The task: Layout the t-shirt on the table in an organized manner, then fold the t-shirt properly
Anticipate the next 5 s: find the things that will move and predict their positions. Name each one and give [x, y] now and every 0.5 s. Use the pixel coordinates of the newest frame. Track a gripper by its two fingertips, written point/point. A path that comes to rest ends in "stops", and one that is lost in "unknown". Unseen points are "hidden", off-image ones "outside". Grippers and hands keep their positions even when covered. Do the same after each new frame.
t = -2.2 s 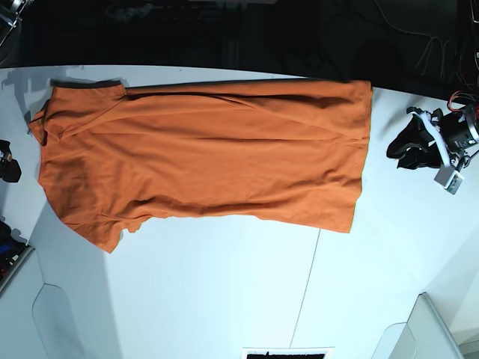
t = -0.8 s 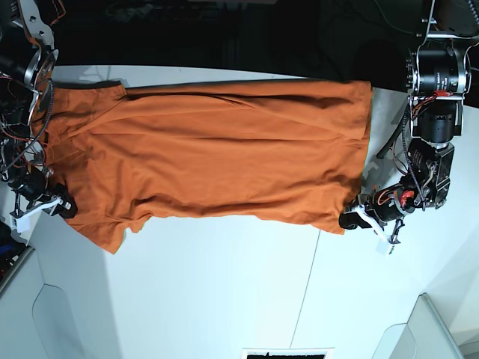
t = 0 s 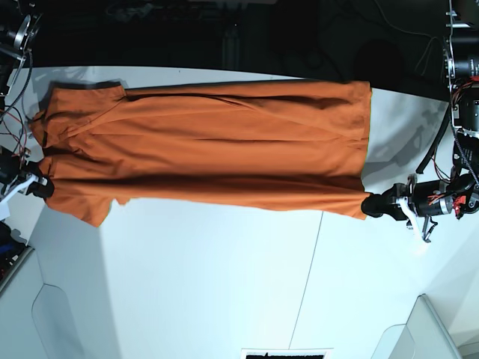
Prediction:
orange t-shirt: [204, 145] [196, 132] [197, 132] [197, 132] [198, 131] [200, 128] [204, 126] [204, 126] [204, 126] [204, 127] [205, 131]
robot's left gripper: [363, 210]/[362, 210] [346, 155]/[346, 155] [340, 155]/[339, 155] [341, 154]/[340, 154] [341, 153]/[340, 153] [341, 153]/[341, 153] [347, 161]/[338, 155] [380, 170]/[372, 166] [372, 145]/[362, 143] [365, 140]/[355, 141] [333, 136]/[322, 135]
robot's right gripper: [48, 201]/[47, 200] [50, 176]/[39, 173] [48, 223]/[34, 218] [92, 206]/[90, 206] [72, 206]/[72, 205] [61, 151]/[60, 151] [72, 142]/[58, 144] [66, 151]/[52, 152] [66, 139]/[54, 139] stops

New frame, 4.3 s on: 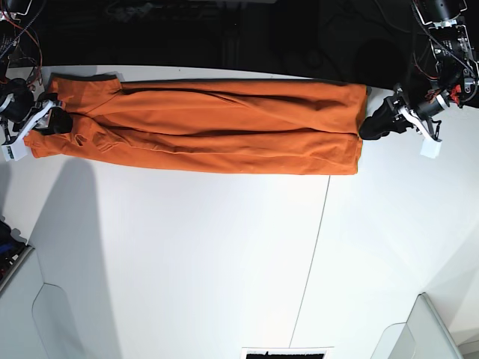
orange t-shirt: [204, 126] [205, 129] [206, 133] [207, 135] [208, 136] [210, 136] [211, 136] [211, 136] [211, 136] [210, 137] [208, 140]
robot's left gripper: [371, 138]/[362, 138] [346, 141]/[336, 141] [324, 139]/[323, 139] [348, 177]/[347, 176] [295, 167]/[293, 166] [336, 172]/[335, 171] [371, 173]/[351, 166] [392, 162]/[372, 161] [386, 149]/[370, 152] [353, 151]/[333, 150] [329, 162]/[318, 159]
robot's right gripper: [66, 137]/[54, 137] [67, 137]/[54, 137] [67, 137]/[54, 137] [67, 137]/[54, 137] [84, 136]/[72, 135] stops

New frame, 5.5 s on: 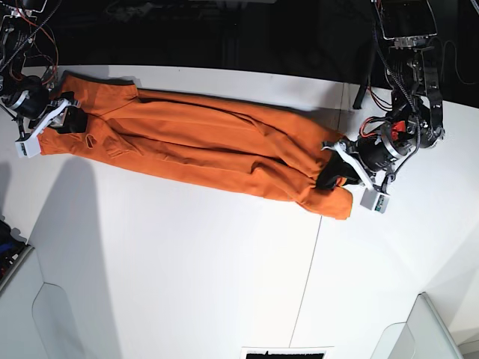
orange t-shirt: [202, 145] [161, 135] [156, 133] [156, 133] [156, 133] [155, 135] [166, 139] [199, 140] [197, 143] [195, 146] [200, 152]
robot's left gripper: [317, 186]/[315, 186] [200, 156]/[198, 154] [193, 153]/[172, 134] [174, 141]/[157, 120] [211, 179]/[192, 163] [294, 163]/[274, 149] [282, 125]/[262, 112] [276, 117]/[257, 104] [280, 133]/[277, 130] [212, 81]/[209, 78] [245, 174]/[242, 172]
robot's right gripper: [83, 135]/[71, 135] [83, 135]/[71, 135] [67, 153]/[54, 153] [37, 139]/[18, 136] [57, 129]/[40, 123] [60, 129]/[58, 129] [76, 172]/[74, 172] [227, 138]/[202, 156] [140, 230]/[140, 230] [171, 221]/[171, 221] [160, 181]/[160, 182]

